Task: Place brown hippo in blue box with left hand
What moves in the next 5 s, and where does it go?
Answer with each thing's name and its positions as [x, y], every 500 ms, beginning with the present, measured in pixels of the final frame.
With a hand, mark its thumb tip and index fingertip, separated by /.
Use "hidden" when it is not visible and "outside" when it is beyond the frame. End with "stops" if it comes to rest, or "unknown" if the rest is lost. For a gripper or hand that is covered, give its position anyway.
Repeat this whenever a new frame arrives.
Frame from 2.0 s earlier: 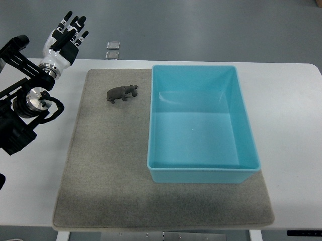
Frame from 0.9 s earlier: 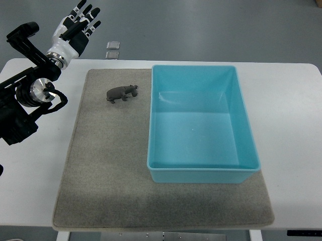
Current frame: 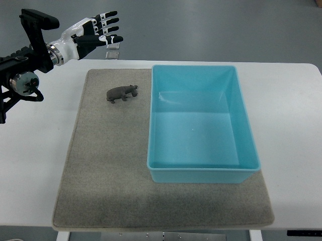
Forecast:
left robot hand: [122, 39]/[117, 13] [130, 52]/[129, 23] [125, 76]/[135, 42] [117, 83]/[128, 50] [110, 89]/[121, 57] [113, 92]/[123, 68] [116, 95]/[125, 79] [115, 97]/[124, 84] [115, 98]/[123, 86] [116, 99]/[124, 87] [117, 100]/[126, 87]

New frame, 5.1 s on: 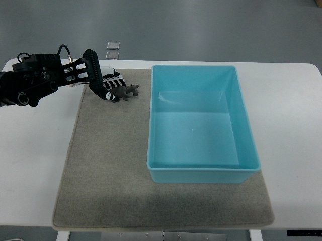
brown toy hippo: [123, 92] [123, 85] [122, 77] [145, 46] [204, 81] [215, 124] [213, 137] stops
left robot hand: [118, 100]/[126, 87] [117, 91]/[125, 79] [117, 83]/[123, 71] [138, 53]/[145, 39] [193, 87]/[205, 74] [204, 127]/[216, 116] [202, 140]/[215, 130] [202, 142]/[223, 124] [208, 104]/[232, 70] [198, 34]/[192, 9] [163, 9]/[149, 0]

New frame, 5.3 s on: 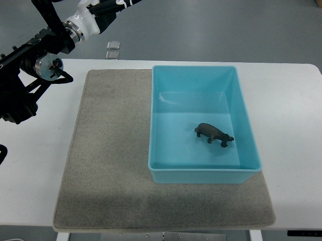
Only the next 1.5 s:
left robot hand: [141, 0]/[126, 0] [125, 7]/[111, 7] [108, 14]/[97, 15] [91, 21]/[82, 22]

